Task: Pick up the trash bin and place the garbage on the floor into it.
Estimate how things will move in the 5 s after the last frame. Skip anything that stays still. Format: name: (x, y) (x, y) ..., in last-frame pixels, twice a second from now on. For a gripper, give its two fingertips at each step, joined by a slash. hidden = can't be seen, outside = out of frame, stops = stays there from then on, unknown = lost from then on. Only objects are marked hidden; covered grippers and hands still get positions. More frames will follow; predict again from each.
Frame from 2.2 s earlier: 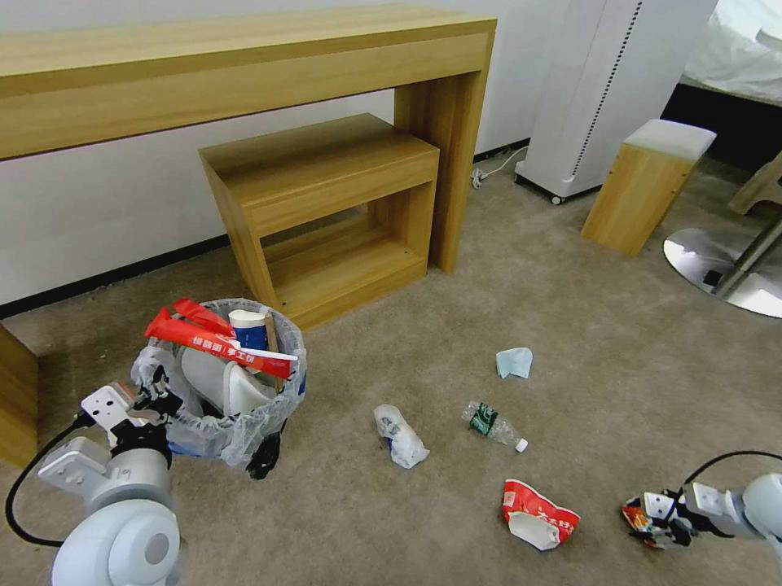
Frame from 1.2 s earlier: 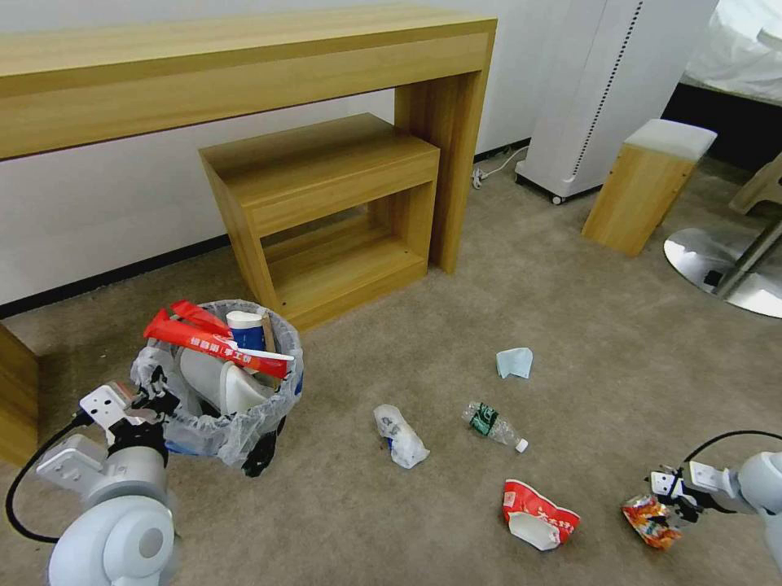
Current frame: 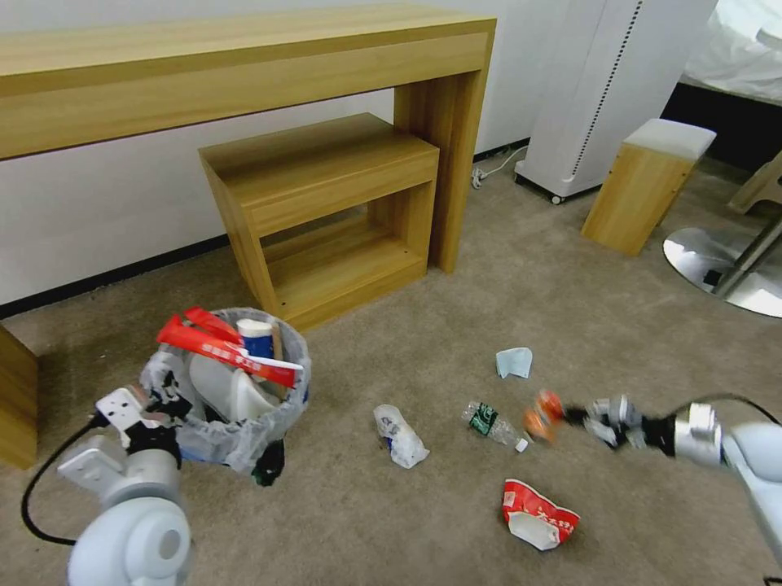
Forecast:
trash bin with plastic liner: (231, 391) (318, 410) (319, 406) (320, 402) (305, 399) (279, 391) (260, 383) (240, 382) (242, 385) (237, 383) (244, 384)
crushed orange can: (544, 416) (436, 300) (367, 331) (298, 363) (301, 365) hidden hidden hidden hidden hidden hidden
robot's left gripper: (172, 378)/(174, 376) (263, 388)/(265, 387) (269, 383)/(271, 382) (264, 380)/(266, 379) (248, 378)/(250, 377) (223, 373)/(224, 372) (198, 368)/(199, 367) (177, 369)/(178, 367) (178, 371)/(180, 370) (174, 371)/(176, 369) (183, 370)/(184, 369)
robot's right gripper: (556, 408)/(555, 411) (437, 303)/(436, 306) (326, 337)/(325, 340) (321, 340)/(318, 353) (386, 262)/(370, 298) (535, 271)/(492, 289) (608, 320)/(553, 330) (693, 316)/(620, 318) (558, 393)/(513, 418) (546, 474)/(522, 517) (555, 493)/(533, 535)

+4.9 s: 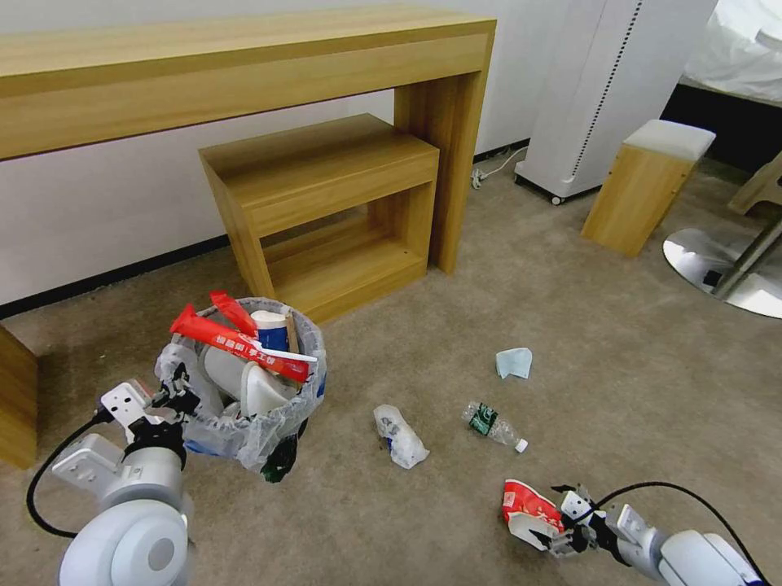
trash bin with plastic liner: (244, 383) (243, 386) (244, 386) (273, 400) (313, 411) (321, 412) (324, 411) (324, 411) (304, 403) (264, 393) (241, 390)
red and white paper cup: (536, 515) (536, 515) (538, 509) (467, 393) (385, 321) (321, 333) (282, 363) (293, 392) (274, 385) (232, 377) (211, 375)
robot's left gripper: (182, 369)/(183, 368) (181, 372)/(183, 371) (181, 371)/(183, 370) (208, 383)/(210, 382) (261, 395)/(262, 394) (269, 392)/(271, 391) (270, 391)/(271, 390) (270, 390)/(271, 389) (247, 383)/(249, 382) (206, 378)/(207, 377) (186, 376)/(188, 375)
robot's right gripper: (555, 489)/(533, 532) (553, 507)/(540, 533) (549, 513)/(548, 517) (487, 419)/(487, 419) (429, 310)/(429, 310) (345, 349)/(345, 349) (310, 372)/(310, 372) (328, 369)/(322, 384) (415, 306)/(390, 342) (628, 282)/(567, 293) (692, 314)/(622, 314)

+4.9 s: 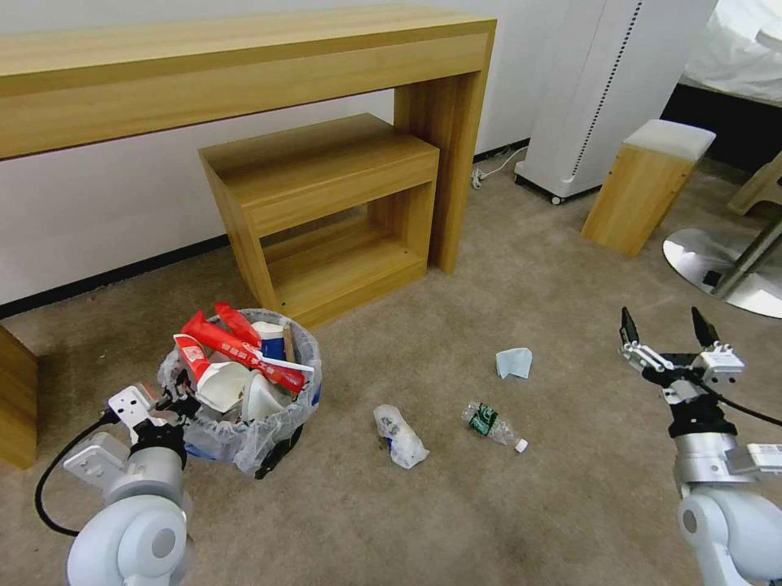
trash bin with plastic liner: (242, 389) (237, 391) (241, 392) (243, 394) (244, 393) (265, 402) (285, 410) (298, 412) (305, 410) (308, 407) (288, 404)
red and white paper cup: (213, 375) (205, 377) (211, 378) (214, 380) (216, 378) (238, 387) (259, 396) (272, 397) (280, 394) (282, 391) (261, 387)
clear plastic bottle with green label: (494, 425) (494, 425) (494, 425) (494, 425) (494, 425) (476, 376) (458, 327) (418, 317) (363, 334) (315, 347) (296, 347)
robot's left gripper: (184, 376)/(186, 374) (176, 377)/(178, 376) (181, 379)/(183, 378) (183, 379)/(185, 378) (185, 379)/(186, 378) (188, 380)/(190, 379) (214, 388)/(216, 387) (255, 393)/(257, 393) (259, 389)/(260, 389) (257, 388)/(259, 387) (249, 384)/(251, 383)
robot's right gripper: (695, 312)/(625, 311) (658, 316)/(595, 317) (571, 353)/(526, 363) (519, 401)/(494, 426) (515, 408)/(491, 429) (510, 421)/(500, 430) (479, 348)/(477, 351) (373, 286)/(371, 289) (302, 343)/(300, 348) (338, 338)/(327, 366) (402, 291)/(380, 332)

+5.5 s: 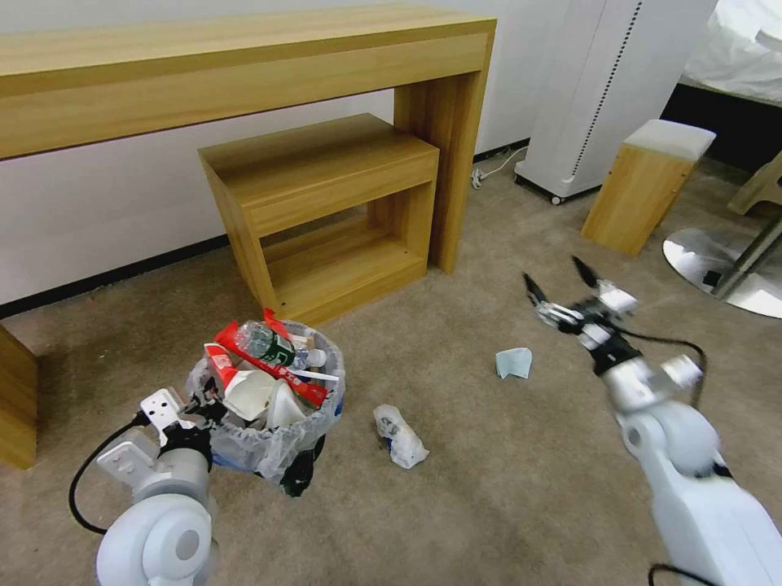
trash bin with plastic liner: (269, 402) (244, 396) (238, 394) (242, 394) (243, 396) (245, 396) (246, 396) (248, 396) (251, 396) (258, 404) (297, 412)
red and white paper cup: (241, 383) (217, 381) (210, 379) (214, 382) (216, 383) (218, 382) (219, 381) (221, 381) (226, 382) (232, 389) (270, 399)
clear plastic bottle with green label: (276, 347) (252, 343) (246, 340) (251, 342) (254, 343) (256, 343) (258, 343) (260, 343) (264, 343) (270, 351) (306, 362)
crumpled white plastic bag: (400, 437) (400, 437) (400, 446) (402, 479) (403, 494) (403, 492) (403, 492) (403, 492) (407, 488) (416, 454) (415, 386)
light blue face mask: (514, 363) (514, 363) (516, 369) (524, 393) (527, 404) (527, 403) (527, 403) (527, 403) (527, 403) (527, 403) hidden
robot's left gripper: (210, 383)/(211, 382) (178, 382)/(180, 381) (176, 379)/(177, 378) (182, 381)/(184, 380) (182, 383)/(184, 382) (184, 380)/(186, 379) (184, 381)/(186, 380) (187, 381)/(189, 380) (192, 380)/(194, 379) (200, 388)/(202, 387) (234, 399)/(235, 398)
robot's right gripper: (582, 264)/(531, 280) (644, 312)/(585, 320) (638, 319)/(581, 325) (614, 323)/(560, 330) (499, 388)/(462, 401) (464, 443)/(430, 457) (420, 460)/(391, 478) (415, 469)/(391, 482) (408, 476)/(401, 479) (416, 443)/(416, 443) (419, 369)/(419, 370)

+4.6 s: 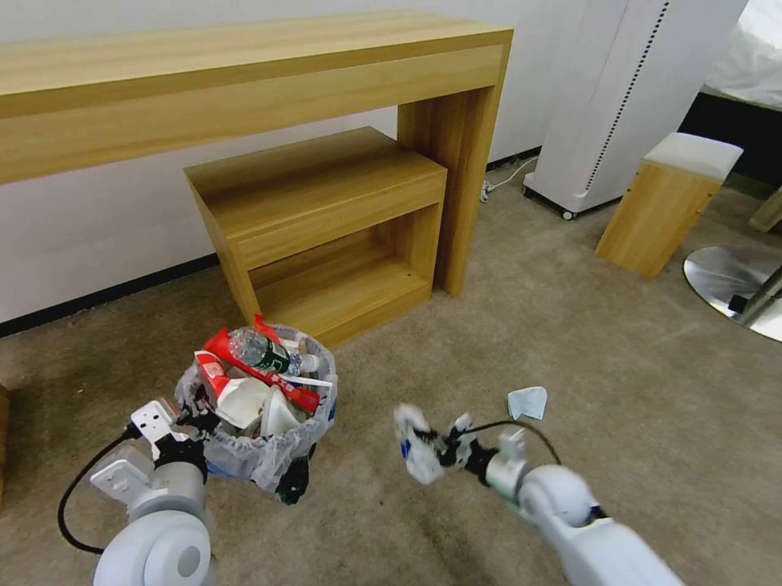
trash bin with plastic liner: (260, 407) (307, 414) (343, 419) (348, 422) (324, 415) (295, 404) (295, 393) (295, 392) (295, 396) (319, 404) (326, 408)
red and white paper cup: (233, 392) (279, 400) (314, 402) (319, 408) (301, 409) (276, 403) (276, 396) (274, 394) (272, 399) (292, 408) (299, 413)
clear plastic bottle with green label: (271, 354) (315, 364) (356, 366) (358, 367) (337, 359) (308, 346) (308, 333) (305, 330) (307, 333) (331, 343) (342, 346)
crumpled white plastic bag: (418, 444) (414, 371) (359, 385) (333, 397) (306, 386) (272, 371) (269, 361) (268, 358) (266, 364) (292, 371) (302, 372)
light blue face mask: (527, 403) hidden hidden (527, 403) (527, 403) (527, 403) (527, 403) (527, 403) (534, 426) (539, 441) (539, 441)
robot's left gripper: (204, 393)/(205, 392) (252, 399)/(254, 398) (288, 399)/(290, 398) (297, 399)/(299, 399) (273, 399)/(274, 398) (239, 387)/(240, 386) (236, 376)/(237, 375) (234, 372)/(236, 371) (233, 378)/(235, 377) (255, 383)/(256, 382) (267, 383)/(268, 382)
robot's right gripper: (415, 425)/(415, 425) (417, 360)/(417, 360) (363, 368)/(363, 368) (336, 384)/(336, 388) (366, 356)/(360, 389) (530, 242)/(490, 266) (672, 283)/(609, 292) (667, 302)/(606, 308) (657, 306)/(599, 311) (632, 334)/(578, 335) (591, 413)/(545, 412)

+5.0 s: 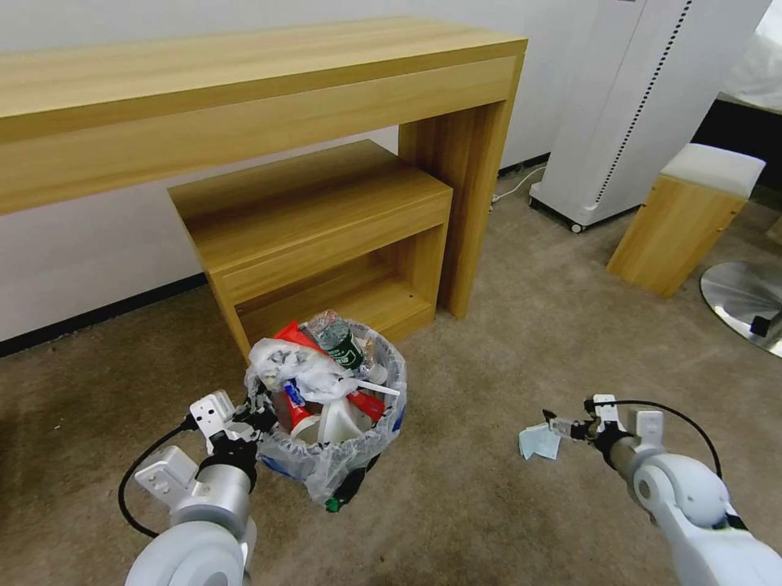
trash bin with plastic liner: (326, 408) (325, 408) (323, 409) (323, 411) (320, 411) (320, 413) (327, 417) (353, 423) (362, 427) (359, 422) (356, 415)
red and white paper cup: (299, 413) (298, 413) (297, 414) (298, 416) (295, 416) (295, 418) (303, 420) (330, 424) (340, 426) (337, 424) (334, 420)
clear plastic bottle with green label: (342, 346) (339, 346) (338, 348) (340, 350) (337, 349) (338, 351) (344, 356) (383, 363) (402, 369) hidden hidden
crumpled white plastic bag: (302, 372) (300, 373) (299, 375) (301, 377) (297, 376) (297, 378) (304, 382) (331, 387) (343, 387) (340, 383) (336, 378)
light blue face mask: (539, 441) (539, 441) (539, 441) (539, 441) (540, 439) (535, 410) (514, 350) (426, 297) (370, 330) (376, 347) (395, 349)
robot's left gripper: (267, 383)/(268, 382) (262, 384)/(264, 383) (265, 386)/(266, 385) (265, 388)/(267, 387) (262, 387)/(264, 386) (262, 388)/(264, 387) (265, 395)/(267, 394) (303, 400)/(305, 399) (310, 398)/(312, 397) (308, 398)/(309, 397) (304, 393)/(305, 393)
robot's right gripper: (591, 413)/(545, 412) (582, 418)/(542, 421) (561, 426)/(525, 413) (551, 440)/(518, 417) (544, 442)/(527, 430) (548, 436)/(548, 436) (522, 344)/(522, 344) (429, 298)/(429, 298) (365, 346)/(365, 347) (379, 353)/(376, 369) (407, 351)/(397, 388)

